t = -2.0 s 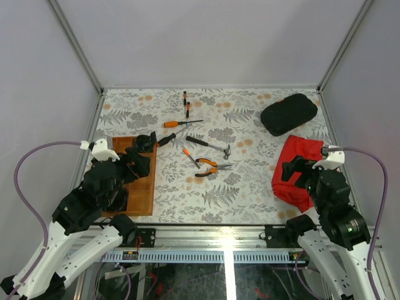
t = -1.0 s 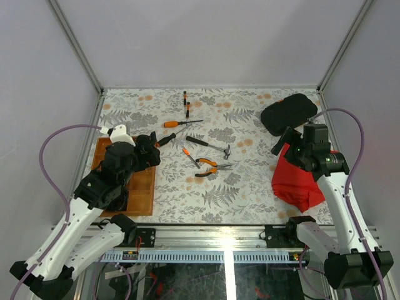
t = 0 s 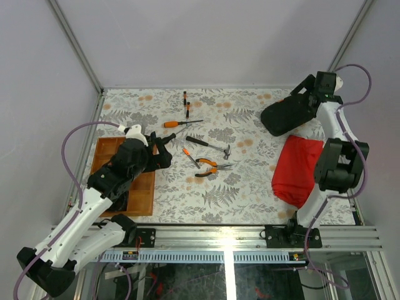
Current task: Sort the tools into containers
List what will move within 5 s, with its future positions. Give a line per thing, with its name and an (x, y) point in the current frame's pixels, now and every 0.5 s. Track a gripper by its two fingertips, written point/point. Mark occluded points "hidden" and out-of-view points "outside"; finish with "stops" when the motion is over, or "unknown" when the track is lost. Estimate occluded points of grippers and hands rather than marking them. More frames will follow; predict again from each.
black tool case: (289, 114) (289, 114) (289, 114) (287, 114) (275, 118) (265, 126) (260, 136) (254, 145) (252, 150) stops
robot's right gripper: (293, 95)/(307, 108) (297, 85)/(311, 97) (302, 85)/(314, 97) (299, 92)/(311, 103) (276, 94)/(290, 97) (254, 104)/(267, 101) (241, 121)/(253, 117) (232, 122)/(245, 117) (257, 102)/(277, 106) (251, 118)/(268, 124) (238, 121)/(254, 121)

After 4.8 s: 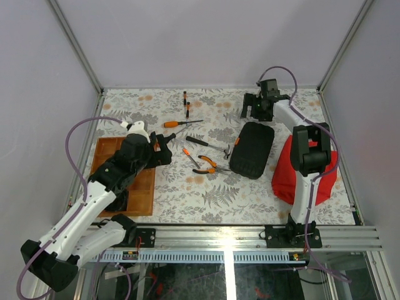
black tool case: (252, 150) (247, 155) (249, 170) (248, 171) (241, 174) (231, 177) (210, 178) (198, 178) (202, 179) (206, 180) (211, 180)
orange and black pliers: (210, 167) (211, 167) (211, 167) (211, 167) (210, 167) (206, 167) (187, 167) (175, 168) stops
claw hammer: (209, 146) (208, 146) (206, 145) (206, 145) (202, 144) (197, 143) (184, 137) (182, 135) stops
orange-handled screwdriver: (181, 123) (181, 123) (181, 123) (181, 123) (181, 123) (181, 122) (169, 114) (152, 113) (144, 109) (139, 105) (137, 101)
black-handled screwdriver: (172, 136) (172, 136) (172, 136) (172, 136) (172, 136) (171, 136) (165, 130) stops
slim orange and grey tool: (191, 158) (191, 158) (191, 157) (191, 157) (191, 157) (191, 156) (179, 155) (170, 153) hidden hidden hidden
small precision screwdriver: (188, 111) (188, 111) (188, 111) (188, 111) (188, 111) (189, 111) (185, 99) (181, 95) stops
small precision screwdriver: (185, 101) (185, 101) (185, 101) (185, 101) (185, 101) (185, 101) (177, 103) (162, 101) stops
robot's left gripper: (149, 156)/(171, 152) (149, 156)/(171, 153) (151, 157)/(172, 153) (148, 157)/(168, 151) (149, 161)/(169, 153) (150, 165)/(169, 156) (156, 169)/(174, 161) (160, 176)/(178, 169) (170, 175)/(187, 168) (181, 174)/(196, 169) (181, 160)/(197, 156)
robot's right gripper: (241, 117)/(258, 120) (227, 128)/(242, 126) (222, 144)/(237, 140) (244, 143)/(264, 143) (246, 160)/(263, 164) (233, 167)/(248, 172) (213, 168)/(227, 173) (201, 167)/(216, 171) (207, 169)/(222, 173) (214, 170)/(229, 174) (219, 168)/(235, 169)

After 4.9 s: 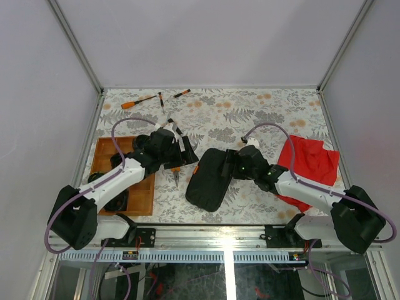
black tool case: (211, 180) (211, 180) (211, 180) (211, 180) (211, 180) (211, 180) (217, 179) (222, 178) (222, 178) (221, 178) (218, 177)
robot's left gripper: (182, 163)/(198, 159) (175, 137)/(192, 133) (170, 124)/(186, 119) (166, 121)/(181, 115) (176, 153)/(191, 149) (188, 173)/(202, 170) (201, 184)/(215, 184) (198, 176)/(213, 175) (186, 173)/(202, 169) (184, 176)/(201, 171) (186, 177)/(202, 173)
robot's right gripper: (218, 168)/(235, 171) (222, 167)/(239, 167) (225, 169)/(242, 169) (225, 170)/(243, 170) (223, 172)/(239, 174) (219, 176)/(234, 178) (224, 168)/(236, 170) (227, 167)/(240, 169) (226, 166)/(242, 167) (223, 170)/(236, 171) (225, 169)/(234, 171)

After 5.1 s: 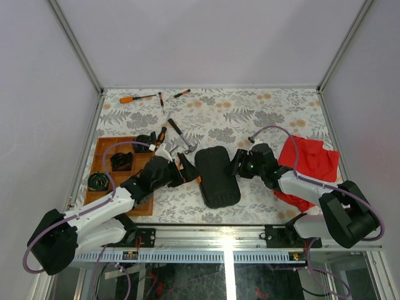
robot's left gripper: (186, 177)/(202, 172) (189, 178)/(203, 172) (191, 180)/(203, 172) (193, 183)/(203, 175) (195, 184)/(204, 177) (195, 183)/(205, 176) (196, 183)/(205, 175) (200, 182)/(206, 174) stops

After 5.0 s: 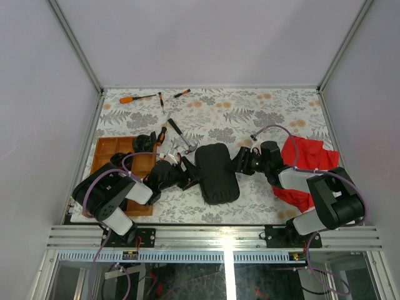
robot's left gripper: (201, 179)/(208, 172) (202, 178)/(209, 170) (203, 176)/(209, 170) (202, 173)/(209, 167) (199, 173)/(208, 168) (198, 172)/(207, 167) (197, 173)/(205, 167) (198, 173)/(205, 166) (197, 172)/(201, 167) stops

